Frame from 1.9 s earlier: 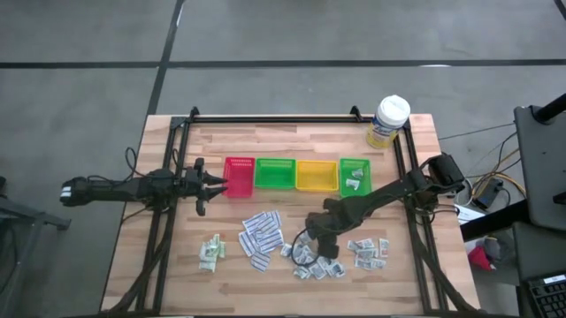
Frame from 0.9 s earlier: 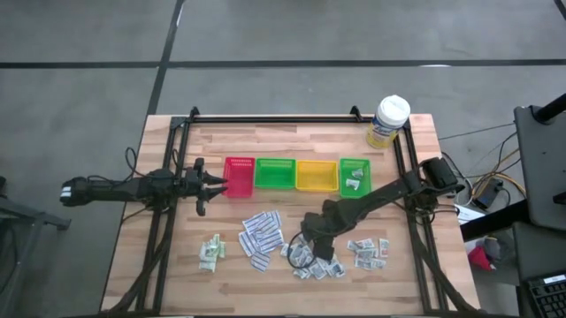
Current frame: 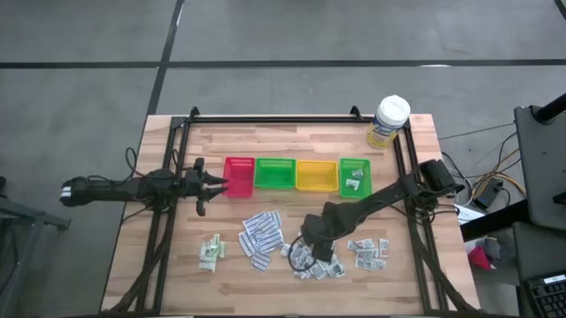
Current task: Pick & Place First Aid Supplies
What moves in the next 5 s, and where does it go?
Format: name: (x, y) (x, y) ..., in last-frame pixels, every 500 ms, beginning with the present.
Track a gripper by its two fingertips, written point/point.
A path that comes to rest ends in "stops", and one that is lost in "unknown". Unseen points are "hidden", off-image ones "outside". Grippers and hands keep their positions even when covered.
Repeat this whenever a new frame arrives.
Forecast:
robot's right gripper: (320, 239)/(321, 233) (319, 239)/(321, 232) (320, 237)/(321, 230) (321, 236)/(322, 230) (322, 235)/(324, 229) (324, 233)/(325, 229) (326, 231)/(326, 231) (348, 205)/(348, 205) (351, 188)/(351, 188) (351, 184)/(351, 183) (358, 189)/(358, 189)

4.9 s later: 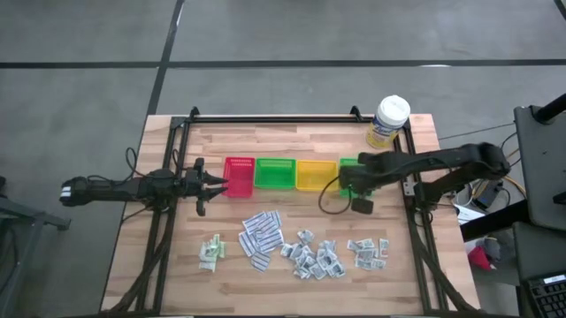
robot's right gripper: (356, 187)/(356, 187) (356, 190)/(356, 190) (353, 187)/(353, 187) (353, 187)/(354, 187) (347, 189)/(348, 184) (334, 230)/(334, 226) (328, 252)/(326, 247) (317, 247)/(316, 240) (314, 245)/(312, 239) (313, 240)/(311, 234) (314, 240)/(312, 235)

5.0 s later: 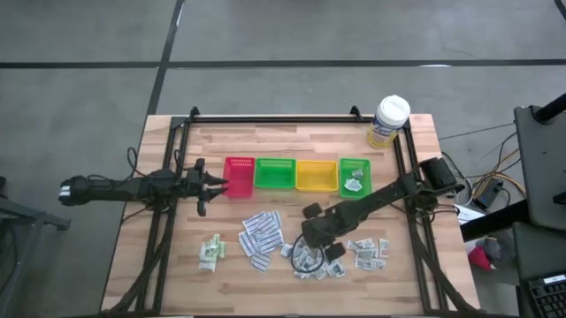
robot's right gripper: (314, 240)/(312, 235) (314, 239)/(312, 235) (310, 240)/(307, 235) (309, 243)/(305, 237) (309, 242)/(306, 236) (307, 243)/(303, 237) (307, 241)/(304, 236) (310, 235)/(309, 234) (319, 228)/(319, 228) (346, 217)/(346, 217) (358, 186)/(358, 186)

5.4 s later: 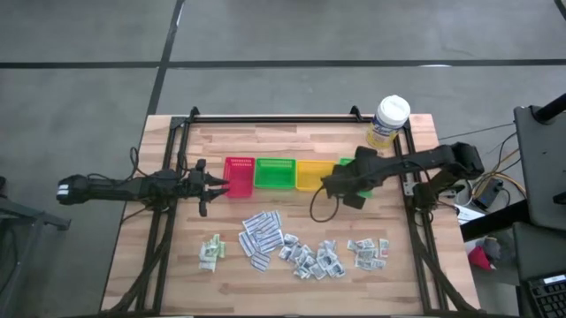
robot's right gripper: (356, 176)/(357, 176) (356, 184)/(356, 184) (355, 188)/(355, 188) (352, 189)/(352, 189) (352, 190)/(352, 186) (342, 202)/(342, 198) (321, 224)/(320, 221) (310, 228)/(310, 223) (299, 236)/(298, 229) (290, 241)/(290, 234) (294, 237)/(294, 231)

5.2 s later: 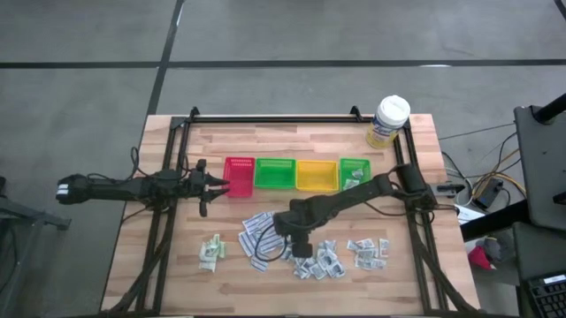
robot's right gripper: (293, 238)/(293, 232) (292, 239)/(292, 234) (294, 237)/(294, 231) (300, 227)/(300, 222) (307, 221)/(307, 214) (309, 230)/(308, 225) (307, 232)/(305, 225) (308, 231)/(306, 225) (308, 229)/(307, 228) (309, 230)/(309, 230) (330, 243)/(330, 243)

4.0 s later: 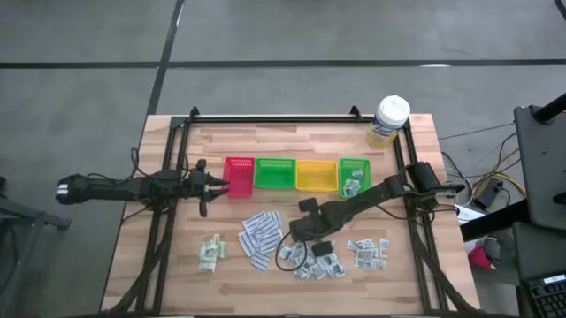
robot's right gripper: (308, 229)/(307, 228) (309, 230)/(309, 230) (330, 243)/(330, 243) (358, 204)/(358, 204) (354, 179)/(354, 179) (354, 180)/(354, 180) (353, 189)/(353, 189) (353, 190)/(353, 190) (353, 191)/(353, 190) (352, 191)/(353, 186) (338, 210)/(338, 206)

